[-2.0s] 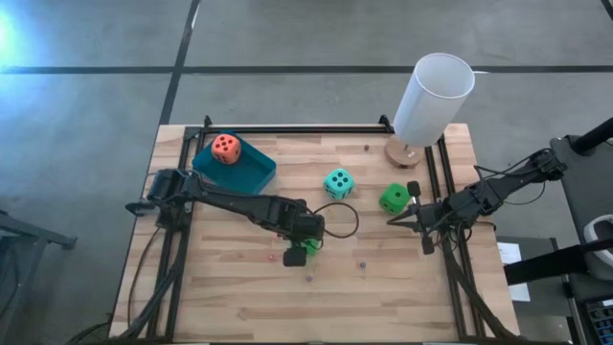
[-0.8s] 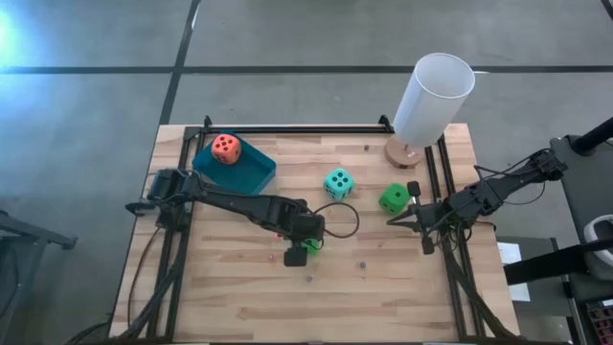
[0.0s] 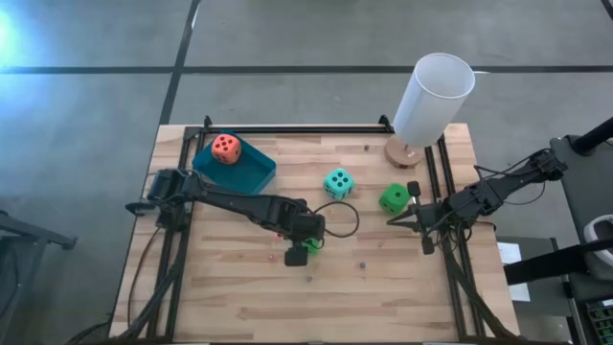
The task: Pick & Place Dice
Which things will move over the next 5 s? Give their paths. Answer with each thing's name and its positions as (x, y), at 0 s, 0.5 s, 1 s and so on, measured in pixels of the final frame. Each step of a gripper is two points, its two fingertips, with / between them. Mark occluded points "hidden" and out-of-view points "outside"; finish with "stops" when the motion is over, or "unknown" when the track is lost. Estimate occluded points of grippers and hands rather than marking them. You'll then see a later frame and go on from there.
large green die: (306, 241) (304, 241) (303, 240) (302, 239) (288, 224) hidden (237, 185) (228, 172) (234, 176) stops
robot's left gripper: (305, 226)/(305, 248) (305, 227)/(305, 248) (303, 226)/(304, 248) (298, 223)/(299, 245) (281, 209)/(285, 230) (257, 186)/(267, 205) (228, 169)/(243, 183) (220, 162)/(233, 170) (251, 166)/(259, 171) (248, 176)/(254, 180) (247, 177)/(253, 181)

